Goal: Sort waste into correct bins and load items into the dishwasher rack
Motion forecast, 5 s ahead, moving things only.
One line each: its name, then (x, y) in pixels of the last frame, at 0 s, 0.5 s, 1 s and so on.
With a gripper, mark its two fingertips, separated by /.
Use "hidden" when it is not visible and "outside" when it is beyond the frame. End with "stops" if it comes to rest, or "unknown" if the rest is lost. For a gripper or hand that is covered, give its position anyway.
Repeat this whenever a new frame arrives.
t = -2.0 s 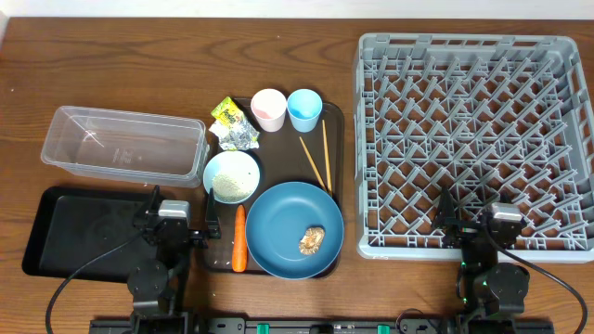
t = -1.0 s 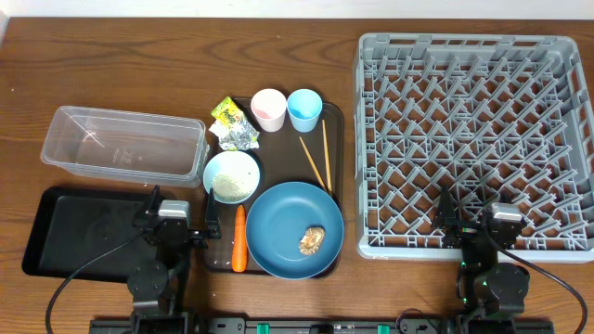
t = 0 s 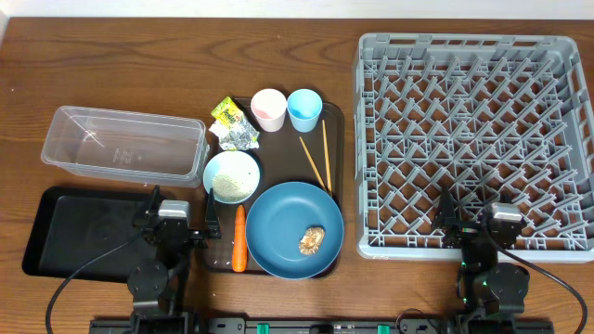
pink cup: (269, 109) (269, 109) (269, 109) (269, 109) (269, 109) (269, 109) (269, 109) (268, 109) (266, 108) (270, 96) (312, 117)
left gripper: (156, 186)/(212, 189) (162, 184)/(217, 189) (166, 179)/(221, 187) (178, 160)/(222, 178) (230, 134)/(228, 167) (245, 115)/(246, 136) (259, 99)/(263, 113) (254, 103)/(263, 109) (254, 105)/(261, 109) (257, 95)/(262, 99) (299, 107)/(300, 112)
right gripper: (445, 188)/(502, 190) (441, 186)/(500, 188) (438, 183)/(497, 183) (431, 173)/(479, 161) (426, 156)/(420, 124) (422, 151)/(414, 122) (422, 153)/(414, 125) (422, 155)/(414, 127) (422, 155)/(414, 127) (415, 155)/(409, 125) (376, 154)/(385, 117)

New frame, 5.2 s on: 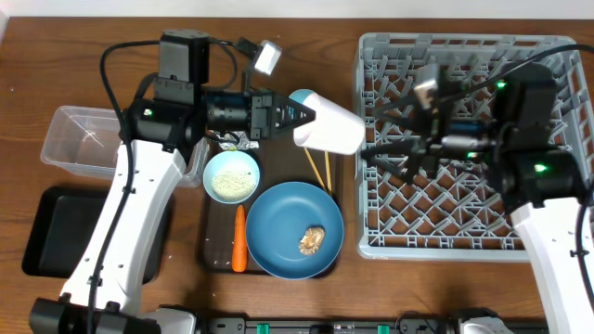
pink cup: (329, 125) (333, 132) (343, 125) (425, 149) (507, 173) (493, 175) stops
light blue cup: (304, 109) (304, 109) (304, 109) (304, 109) (304, 109) (304, 109) (304, 109) (304, 109) (300, 117) (309, 120) (325, 121)
left gripper: (316, 112)/(316, 117) (318, 116)/(318, 121) (320, 115)/(320, 121) (314, 111)/(314, 116) (307, 108)/(307, 112) (307, 108)/(307, 112) (300, 106)/(304, 113) (291, 105)/(301, 115) (289, 115)/(296, 120) (298, 117)/(302, 121) (313, 114)/(314, 119)
right gripper: (361, 154)/(376, 113) (338, 163)/(354, 119) (344, 155)/(366, 119) (419, 164)/(440, 135) (493, 173)/(515, 151) (480, 167)/(504, 143) (476, 166)/(481, 139) (473, 167)/(455, 135) (471, 168)/(451, 137) (436, 168)/(428, 131) (379, 168)/(390, 121)

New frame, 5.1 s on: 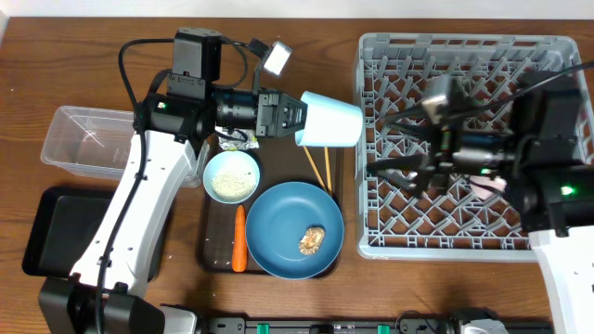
light blue cup: (329, 121) (325, 125) (325, 129) (325, 131) (323, 130) (343, 122) (433, 126) (533, 158) (554, 175) (545, 172) (538, 179)
left gripper: (316, 113)/(316, 119) (313, 117)/(313, 123) (313, 121)/(313, 126) (313, 122)/(313, 128) (313, 123)/(313, 129) (317, 120)/(317, 127) (323, 117)/(323, 122) (323, 115)/(323, 121) (322, 116)/(322, 122) (322, 116)/(322, 122) (291, 118)/(291, 124)
right gripper: (368, 168)/(382, 119) (339, 162)/(352, 109) (332, 158)/(343, 104) (331, 162)/(341, 106) (329, 161)/(340, 108) (345, 149)/(362, 107) (429, 147)/(451, 119) (526, 163)/(547, 145) (548, 166)/(567, 153) (561, 167)/(548, 139) (524, 132)/(507, 99)

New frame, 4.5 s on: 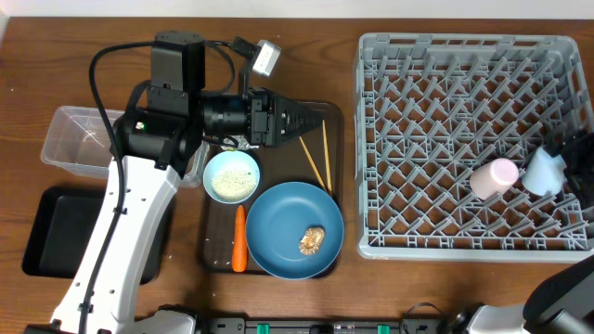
light blue cup: (545, 172) (538, 179) (535, 181) stops
yellow foil wrapper: (235, 123) (235, 123) (235, 123) (235, 125) (236, 135) (199, 148) (169, 160) stops
left gripper: (322, 116)/(322, 122) (291, 118)/(291, 124) (249, 113)/(249, 137) (245, 117)/(243, 137) (244, 130)/(243, 137) (206, 126)/(199, 140) (184, 121)/(171, 141) (219, 125)/(213, 143) (239, 130)/(238, 143) (215, 131)/(212, 139) (178, 129)/(170, 139)
right gripper: (561, 167)/(548, 139) (524, 132)/(507, 99) (461, 141)/(445, 107) (459, 146)/(441, 111) (460, 147)/(443, 112) (460, 145)/(443, 111) (460, 144)/(444, 109) (460, 146)/(443, 112) stops

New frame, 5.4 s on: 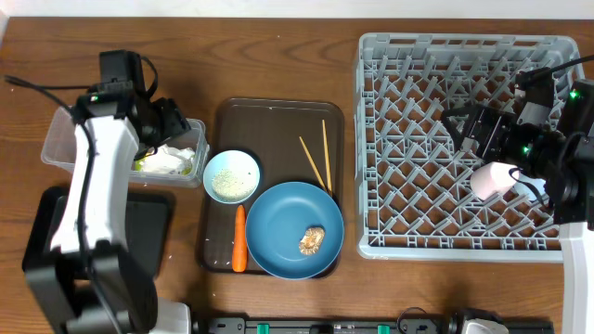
light blue bowl: (231, 177) (231, 177) (231, 177) (233, 173) (232, 170) (213, 161) (157, 172) (122, 199) (115, 212) (111, 215) (108, 218)
white rice: (232, 183) (232, 183) (232, 183) (235, 179) (234, 177) hidden (129, 192) (127, 213) (126, 233) (127, 245) (127, 254)
left gripper: (178, 130)/(163, 148) (224, 139)/(226, 157) (251, 168)/(267, 173) (256, 170)/(263, 172) (256, 171)/(263, 173) (238, 161)/(243, 165) (174, 160)/(178, 164) (126, 182)/(131, 185) (115, 198)/(120, 200) (110, 204)/(115, 206) (107, 209)/(111, 211)

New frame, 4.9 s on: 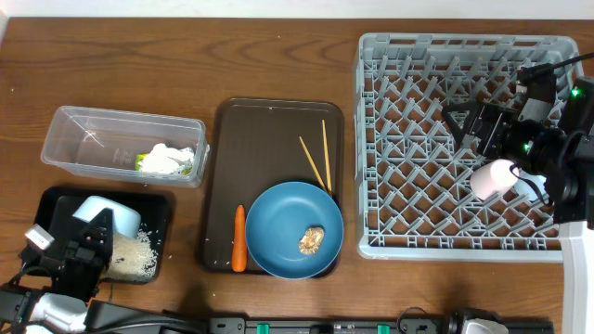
light blue bowl: (108, 218) (110, 219) (116, 215) (162, 147) (241, 103) (325, 101) (396, 102) (411, 113) (409, 120) (396, 124) (386, 128)
left gripper: (107, 209)/(111, 211) (107, 209)/(111, 211) (111, 205)/(116, 207) (164, 153)/(167, 157) (248, 116)/(250, 122) (333, 111)/(334, 116) (403, 109)/(404, 114) (419, 120)/(419, 125) (417, 122)/(417, 127) (395, 106)/(395, 112) (368, 97)/(368, 103)
right gripper: (459, 144)/(442, 109) (459, 144)/(442, 109) (459, 143)/(442, 108) (460, 143)/(443, 108) (466, 142)/(453, 109) (476, 142)/(468, 111) (484, 141)/(480, 113) (482, 144)/(478, 114) stops

